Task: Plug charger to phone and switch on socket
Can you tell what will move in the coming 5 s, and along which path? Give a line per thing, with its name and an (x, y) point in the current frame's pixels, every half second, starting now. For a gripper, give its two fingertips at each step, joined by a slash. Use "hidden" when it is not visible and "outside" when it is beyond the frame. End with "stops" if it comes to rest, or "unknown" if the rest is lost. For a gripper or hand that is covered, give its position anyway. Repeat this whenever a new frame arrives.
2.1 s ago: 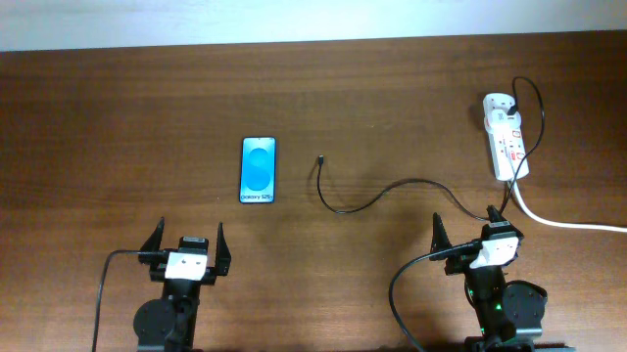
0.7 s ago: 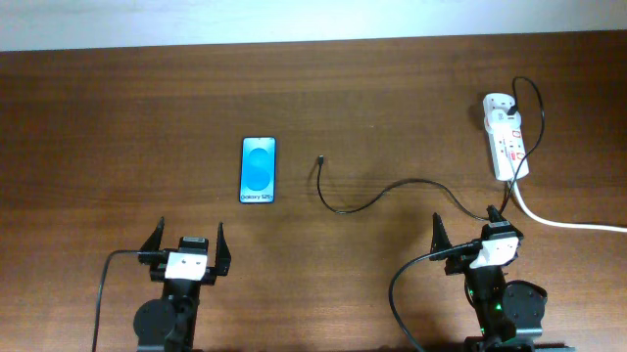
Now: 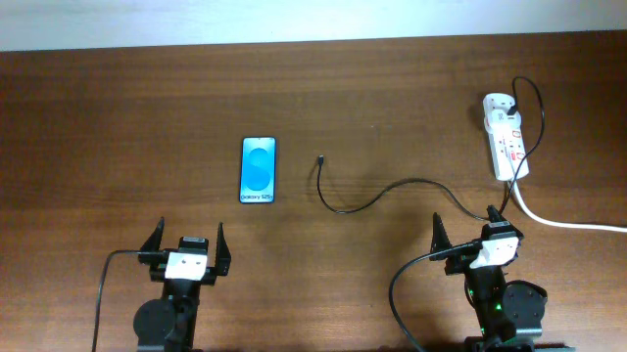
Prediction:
blue-screen Galaxy smartphone: (258, 170) (258, 170) (258, 170) (258, 170) (258, 170) (258, 170) (258, 170) (257, 170) (255, 169) (255, 156) (283, 164)
robot's left gripper: (164, 220)/(218, 225) (165, 216)/(220, 222) (172, 160)/(228, 177) (202, 113)/(248, 131) (206, 119)/(252, 126) (233, 154)/(275, 160) (235, 160)/(277, 161) (236, 159)/(278, 160) (242, 165)/(271, 166) (239, 148)/(270, 149) (272, 175)/(293, 150)

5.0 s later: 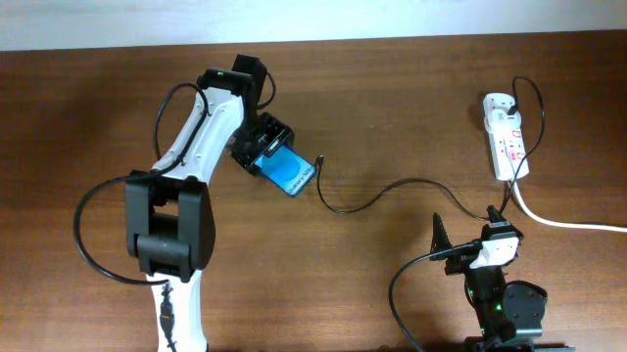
blue-screen Galaxy smartphone: (280, 164) (313, 157) (306, 160) (312, 155) (318, 149) (325, 145) (340, 146) (355, 146) (360, 138) (359, 124) (355, 108)
robot's left gripper: (265, 174)/(287, 151) (314, 172)/(324, 140) (297, 175)/(308, 146) (264, 166)/(293, 155) (282, 142)/(306, 116) (309, 159)/(326, 128) (324, 166)/(340, 136) (332, 151)/(332, 151) (322, 125)/(339, 123) (316, 126)/(321, 120) (321, 111)/(328, 93)
robot's right gripper: (437, 214)/(488, 207) (437, 214)/(488, 207) (437, 214)/(488, 207) (434, 214)/(484, 206) (402, 167)/(435, 154) (342, 147)/(362, 158) (343, 149)/(351, 153) (356, 148)/(356, 148) (417, 132)/(417, 132) (370, 122)/(370, 122) (364, 103)/(364, 104)

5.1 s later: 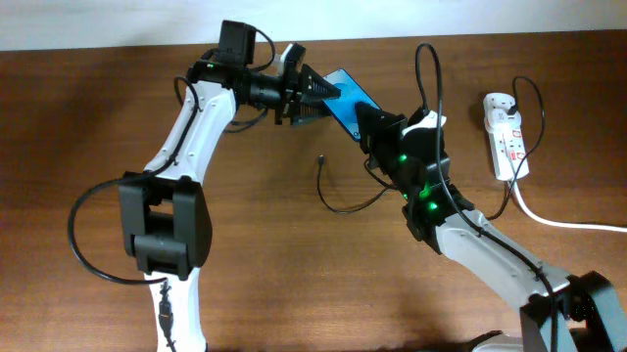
blue-screen Galaxy smartphone: (354, 105) (364, 89) (345, 90) (282, 117) (247, 123) (245, 124) (246, 124) (246, 124) (267, 117) (288, 108) (290, 99)
black charging cable connector: (320, 160) (320, 160) (320, 160) (320, 160) (320, 160) (320, 160) (320, 160) (322, 151) (318, 155) (311, 160) (298, 148)
robot's left gripper: (331, 109)/(339, 92) (362, 64)/(363, 61) (371, 66)/(371, 65) (289, 107)/(289, 106) (246, 112)/(246, 111) (253, 114)/(253, 113) (252, 114)/(253, 114) (252, 114)/(253, 114) (281, 101)/(281, 101) (299, 90)/(299, 90) (299, 84)/(299, 84)
robot's right gripper: (359, 106)/(359, 107) (373, 86)/(372, 86) (364, 82)/(360, 99) (368, 128)/(388, 138) (322, 157)/(332, 162) (320, 163)/(330, 170) (315, 163)/(324, 170) (316, 168)/(316, 168) (366, 169)/(367, 169) (303, 179)/(303, 179) (298, 164)/(298, 164)

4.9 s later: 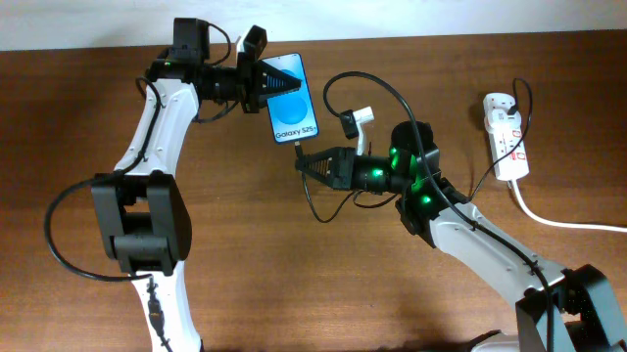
blue-screen Galaxy smartphone: (290, 99) (289, 98) (290, 98) (292, 98) (292, 108) (290, 134) (283, 158) stops
black charging cable connector: (298, 149) (300, 146) (300, 147) (301, 147) (301, 156) (296, 179) (287, 197) stops
robot's left gripper: (299, 85)/(299, 84) (299, 84)/(299, 84) (301, 85)/(301, 84) (301, 85)/(301, 84) (305, 86)/(305, 85) (297, 123)/(297, 123) (290, 151)/(291, 151) (266, 156)/(282, 151) (212, 96)/(245, 92) (201, 96)/(251, 90) (201, 96)/(251, 90)
robot's right gripper: (298, 164)/(298, 164) (300, 161)/(300, 161) (300, 161)/(300, 161) (302, 159)/(302, 159) (304, 158)/(305, 158) (351, 149)/(362, 154) (347, 153)/(360, 157) (347, 153)/(361, 157) (368, 159)/(386, 160) (505, 144)/(532, 160) (599, 111)/(613, 133)

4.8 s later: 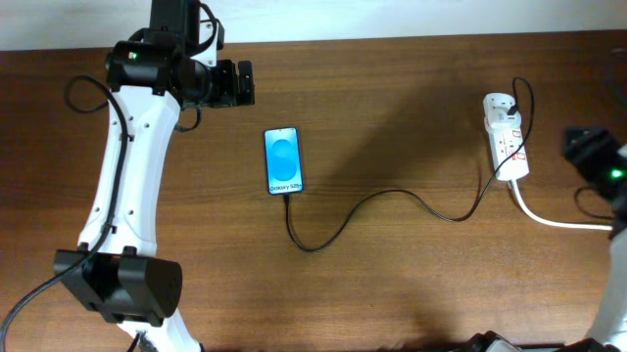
robot's right gripper: (563, 131)/(582, 152) (583, 91)/(602, 112) (532, 122)/(557, 145) (518, 131)/(545, 152) (518, 132)/(544, 153) (513, 135)/(541, 155) (517, 130)/(544, 152) (514, 134)/(542, 155) (548, 49)/(595, 69) (444, 117)/(496, 116) (446, 144)/(510, 112)

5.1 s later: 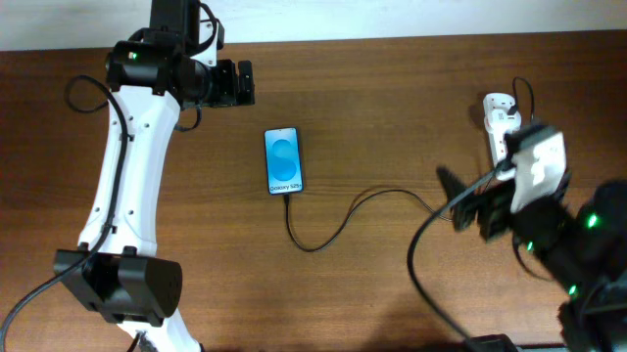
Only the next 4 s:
robot's left gripper: (201, 96)/(251, 90) (201, 96)/(251, 90) (201, 96)/(251, 90) (201, 96)/(251, 90) (201, 96)/(251, 90) (175, 79)/(234, 84) (157, 200)/(213, 202) (165, 220)/(219, 225) (165, 219)/(219, 225)
robot's right gripper: (440, 166)/(502, 134) (431, 201)/(487, 183) (440, 205)/(499, 191) (423, 218)/(473, 206) stops

